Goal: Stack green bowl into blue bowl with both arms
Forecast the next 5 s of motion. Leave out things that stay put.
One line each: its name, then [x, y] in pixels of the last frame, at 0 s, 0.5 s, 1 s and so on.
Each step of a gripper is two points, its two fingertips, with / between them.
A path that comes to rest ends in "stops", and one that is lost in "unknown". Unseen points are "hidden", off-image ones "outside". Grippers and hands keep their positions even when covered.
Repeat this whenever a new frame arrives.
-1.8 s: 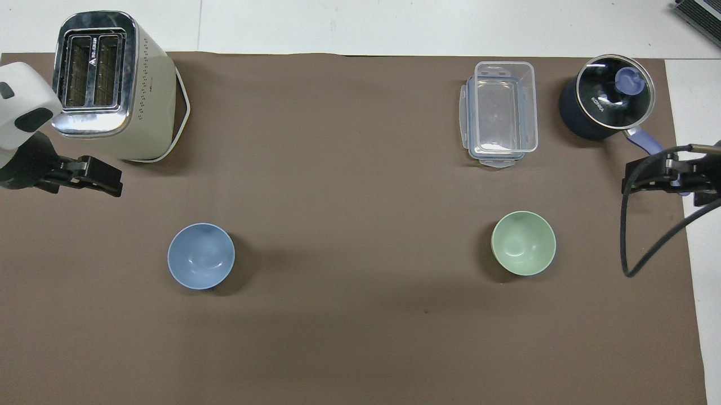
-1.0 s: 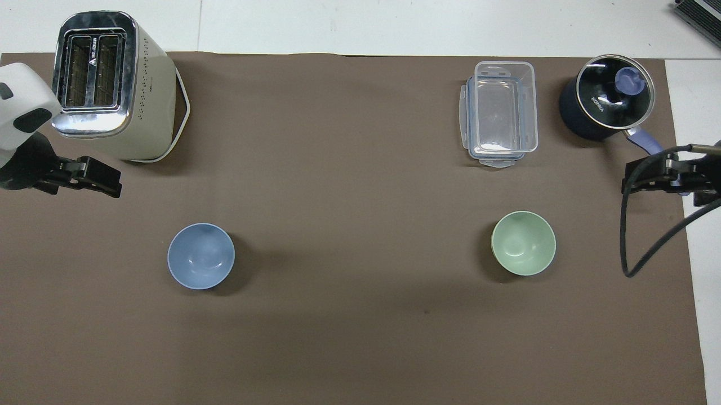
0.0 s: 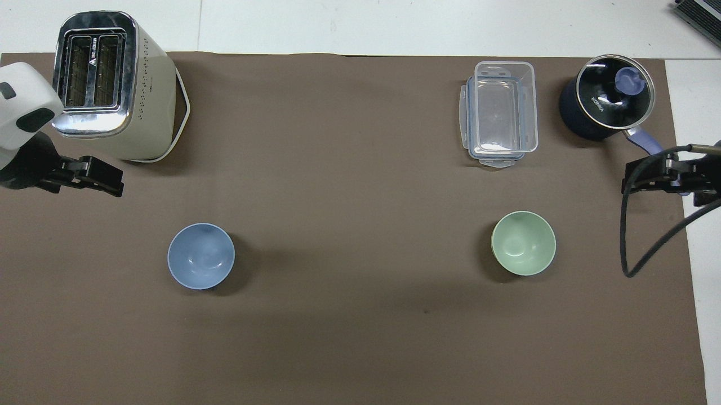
blue bowl: [201, 256] [201, 256] [201, 256] [201, 256] [201, 256] [201, 256] [200, 254] [200, 249] [206, 225] [208, 212] [256, 216]
robot's left gripper: [115, 188]/[56, 185] [121, 184]/[62, 181] [139, 199]/[82, 193] [146, 216]/[90, 210] [149, 215]/[99, 212] [165, 220]/[120, 222] [182, 226]/[140, 231] [179, 231]/[162, 234] [171, 223]/[169, 223] [166, 209]/[164, 209] [218, 215]/[216, 215]

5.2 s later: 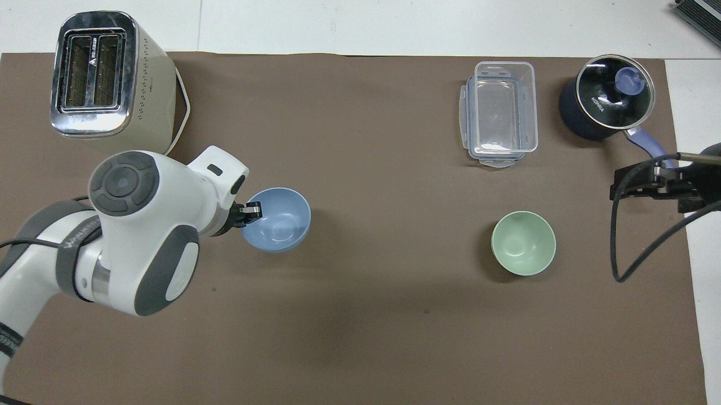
blue bowl: [276, 219] [326, 237] [340, 242] [343, 248] stops
robot's left gripper: [240, 219]/[238, 219] [292, 236]/[290, 237] [308, 242]/[306, 242] [319, 242]/[292, 247] [310, 224]/[265, 236] [252, 198]/[203, 211] [183, 182]/[130, 189] [116, 189]/[55, 188] [114, 187]/[51, 185] [112, 175]/[49, 173] [109, 168]/[45, 165]
robot's right gripper: [680, 204]/[615, 193] [681, 201]/[616, 190] [680, 201]/[616, 190] [680, 201]/[616, 190] [681, 201]/[616, 190] [685, 201]/[621, 190] [682, 199]/[619, 188] [636, 201]/[583, 194] [592, 228]/[547, 222] [569, 237]/[529, 232] [566, 243]/[528, 242]

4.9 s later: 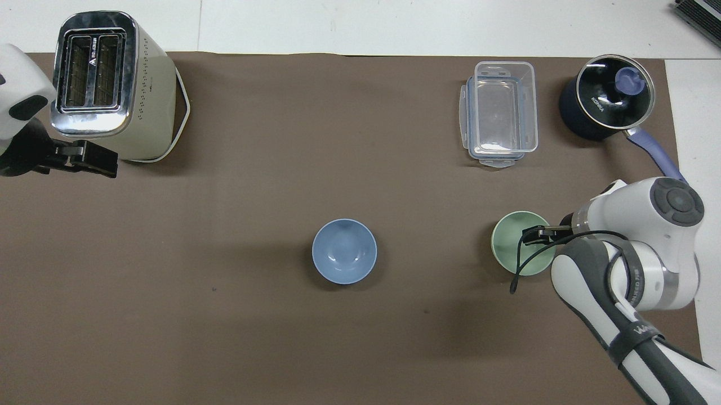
green bowl: [524, 243] [524, 243] [522, 244] [513, 249] [467, 260] [399, 264] [353, 256] [345, 256] stops
robot's right gripper: [567, 242]/[527, 241] [557, 244]/[533, 244] [547, 245]/[540, 245] [549, 248]/[547, 248] [501, 261]/[499, 262] [423, 267]/[421, 267] [386, 257]/[384, 256] [378, 261]/[376, 261] [377, 258]/[375, 257] [384, 258]/[369, 256] [409, 244]/[366, 238]

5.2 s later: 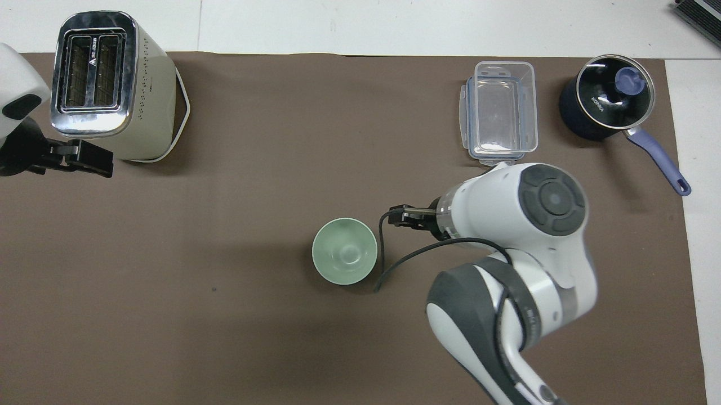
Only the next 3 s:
robot's right gripper: [449, 227]/[404, 220] [585, 188]/[533, 179] [706, 184]/[640, 171] [718, 175]/[649, 163] [703, 178]/[637, 166] [696, 186]/[631, 175] [695, 190]/[630, 178]

